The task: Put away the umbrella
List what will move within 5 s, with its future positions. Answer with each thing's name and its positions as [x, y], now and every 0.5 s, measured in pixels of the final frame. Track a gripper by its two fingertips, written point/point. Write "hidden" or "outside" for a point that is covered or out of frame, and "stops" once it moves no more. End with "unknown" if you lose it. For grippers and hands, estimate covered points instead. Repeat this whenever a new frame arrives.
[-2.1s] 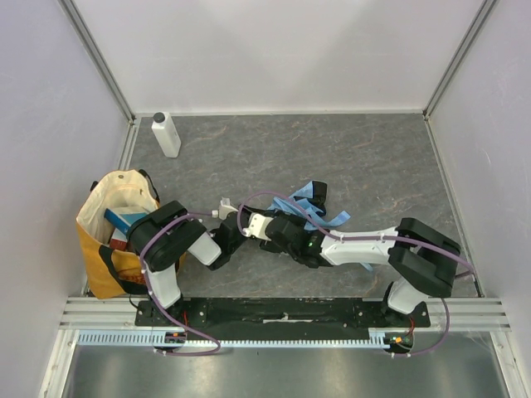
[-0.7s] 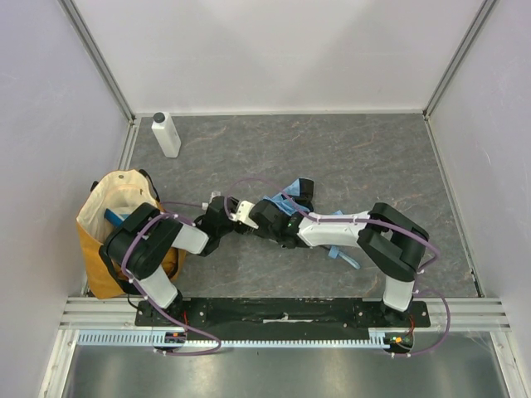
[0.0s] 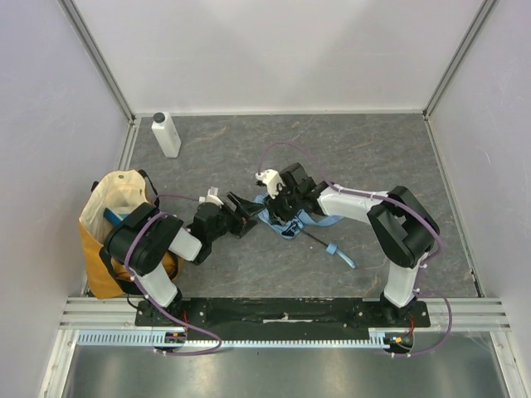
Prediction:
light blue folding umbrella: [290, 219] [289, 217] [289, 218] [289, 219] [287, 225] [285, 233] [282, 237] stops
robot's left gripper: [256, 221]/[264, 206] [261, 219]/[267, 205] [265, 218]/[270, 202] [268, 217]/[272, 202] [268, 220]/[272, 205] [272, 218]/[276, 207] [271, 221]/[274, 216] [264, 226]/[267, 221] [263, 223]/[266, 218] stops
robot's right gripper: [272, 222]/[278, 215] [272, 217]/[276, 214] [271, 218]/[275, 216] [272, 218]/[275, 216] [272, 221]/[275, 220] [266, 229]/[267, 228] [269, 233]/[278, 229] [296, 238]/[311, 234] [298, 253]/[304, 252] [303, 234]/[303, 234] [304, 209]/[304, 209]

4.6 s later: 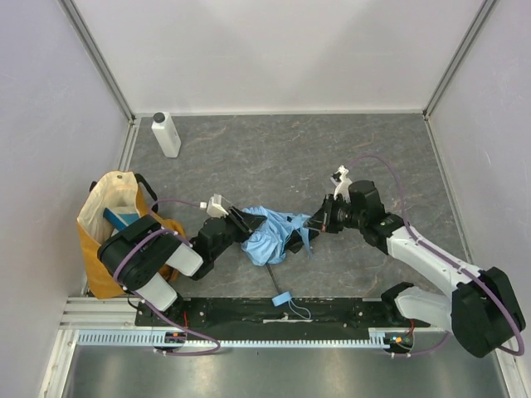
light blue folding umbrella: [277, 239] [279, 237] [279, 238] [278, 239] [279, 238] [279, 238] [280, 236] [283, 234] [284, 231] [284, 229] [284, 226]
robot's left gripper: [260, 220]/[265, 216] [260, 220]/[264, 216] [260, 221]/[264, 217] [260, 222]/[265, 218] [259, 223]/[264, 219] [259, 226]/[264, 221] [261, 227]/[266, 221] [263, 225]/[269, 219] [262, 224]/[268, 218] [263, 226]/[269, 219] [248, 218]/[260, 206]
robot's right gripper: [304, 225]/[304, 225] [308, 205]/[308, 205] [327, 180]/[331, 189] [302, 229]/[323, 225] [340, 197]/[361, 201] [314, 202]/[340, 196] [262, 254]/[279, 233] [260, 246]/[275, 228] [265, 240]/[276, 230] [268, 243]/[277, 236] [274, 237]/[281, 231]

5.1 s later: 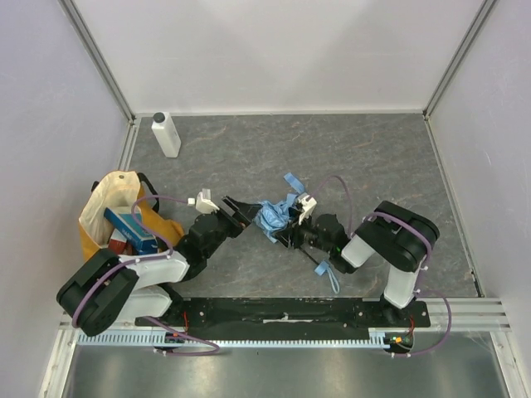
robot's left gripper: [248, 216]/[260, 205] [255, 229]/[264, 215] [258, 223]/[265, 209] [259, 222]/[264, 208] [262, 217]/[268, 205] [265, 213]/[267, 210] [261, 214]/[262, 213] [261, 217]/[261, 216] [260, 218]/[261, 217] [259, 219]/[260, 218] [258, 224]/[265, 208]
robot's right gripper: [273, 233]/[279, 229] [269, 227]/[273, 225] [270, 226]/[273, 226] [270, 225]/[272, 227] [271, 227]/[272, 230] [271, 230]/[273, 233] [272, 227]/[282, 226] [264, 229]/[282, 212] [257, 241]/[272, 220] [263, 230]/[271, 223] [264, 228]/[272, 220]

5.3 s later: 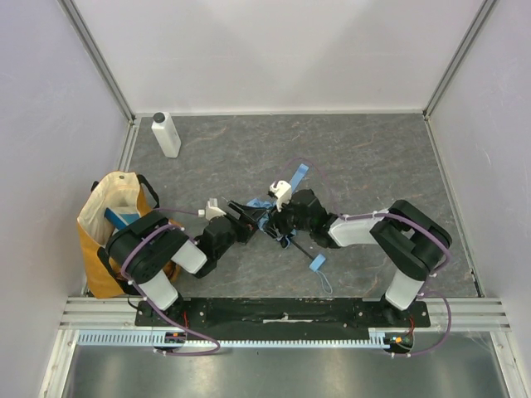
robot's right gripper: [265, 226]/[272, 220] [266, 227]/[272, 223] [262, 229]/[266, 228] [263, 235]/[266, 233] [265, 233]/[277, 226] [259, 246]/[274, 229] [267, 237]/[280, 224] [272, 229]/[273, 227] stops

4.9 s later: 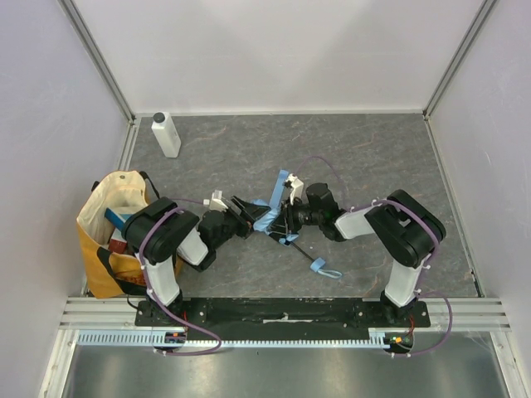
robot's right gripper: [269, 229]/[272, 227] [268, 227]/[271, 226] [269, 229]/[271, 229] [269, 231]/[279, 227] [264, 239]/[281, 223] [268, 241]/[285, 222] [267, 221]/[283, 206] [263, 233]/[275, 217] [265, 226]/[272, 218] [268, 223]/[269, 222] [268, 221]/[269, 221]

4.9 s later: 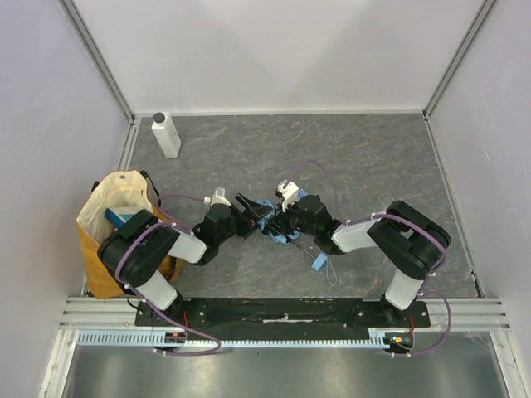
light blue folding umbrella: [280, 227] [281, 226] [281, 225] [280, 226] [279, 229] [278, 232] [275, 237] stops
robot's left gripper: [260, 223]/[270, 209] [263, 221]/[273, 208] [266, 218]/[276, 205] [266, 220]/[276, 206] [268, 221]/[276, 208] [268, 220]/[275, 209] [268, 224]/[271, 219] [265, 222]/[268, 217] stops
robot's right gripper: [269, 221]/[269, 221] [269, 220]/[269, 220] [269, 217]/[269, 217] [269, 220]/[270, 220] [271, 220]/[271, 220] [270, 224]/[270, 224] [270, 231]/[270, 231] [270, 229]/[284, 220] [257, 234]/[275, 218] [272, 221]/[280, 217] [270, 222]/[277, 218]

